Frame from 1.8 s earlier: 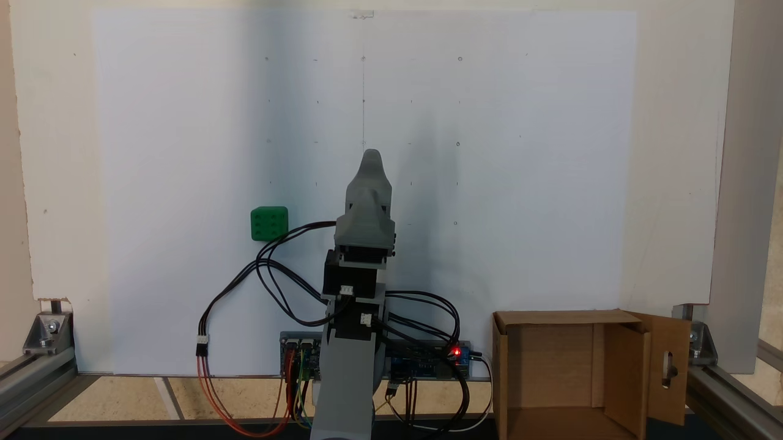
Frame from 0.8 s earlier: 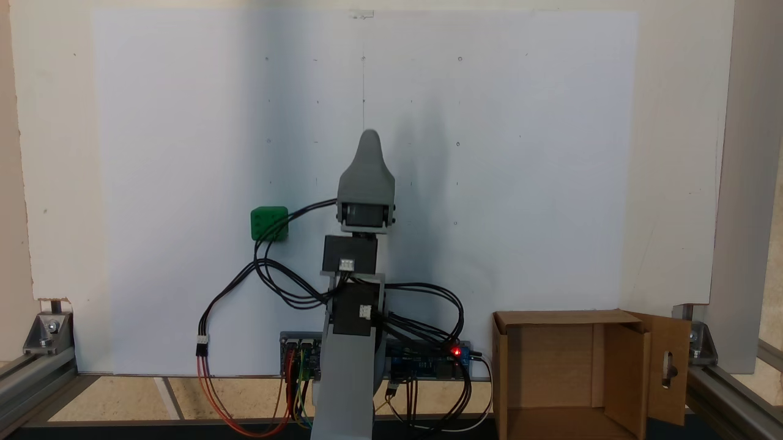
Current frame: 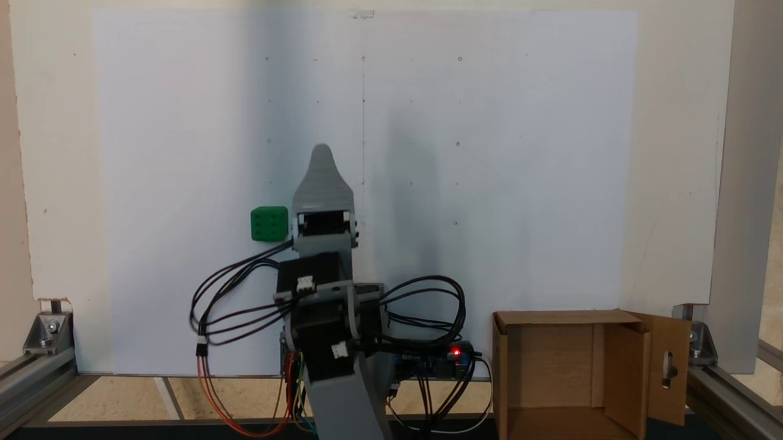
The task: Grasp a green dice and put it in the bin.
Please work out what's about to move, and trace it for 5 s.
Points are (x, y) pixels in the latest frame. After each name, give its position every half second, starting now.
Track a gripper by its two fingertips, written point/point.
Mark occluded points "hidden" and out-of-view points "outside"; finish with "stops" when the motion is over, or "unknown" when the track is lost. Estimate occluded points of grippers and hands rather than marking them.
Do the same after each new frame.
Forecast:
grey robot gripper: (322, 144)/(323, 153) (277, 153)/(281, 165) (241, 161)/(248, 178) (241, 167)/(252, 196) (241, 174)/(256, 214) (245, 177)/(259, 228) (255, 181)/(263, 235) (265, 190)/(269, 242) stops

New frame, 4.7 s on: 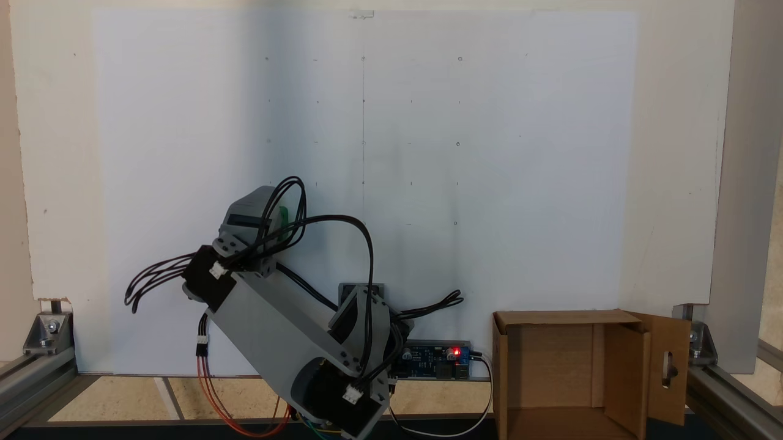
green dice: (269, 224) hidden hidden hidden hidden (419, 155) (575, 263) (565, 368) (591, 372) hidden (546, 383)
grey robot gripper: (269, 188)/(266, 244) (270, 189)/(266, 243) (270, 189)/(267, 242) (270, 210)/(268, 241) (295, 182)/(284, 210) (445, 145)/(406, 165) (608, 267)/(562, 266) (580, 381)/(547, 376) (607, 391)/(554, 386) (680, 295)/(590, 296) (416, 120)/(401, 131)

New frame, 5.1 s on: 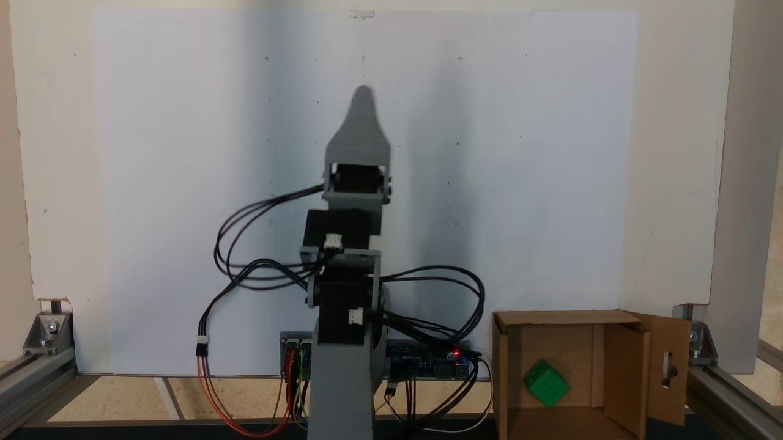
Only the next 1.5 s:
grey robot gripper: (363, 86)/(363, 98) (359, 114)/(359, 124) (356, 132)/(356, 140) (353, 143)/(353, 150)

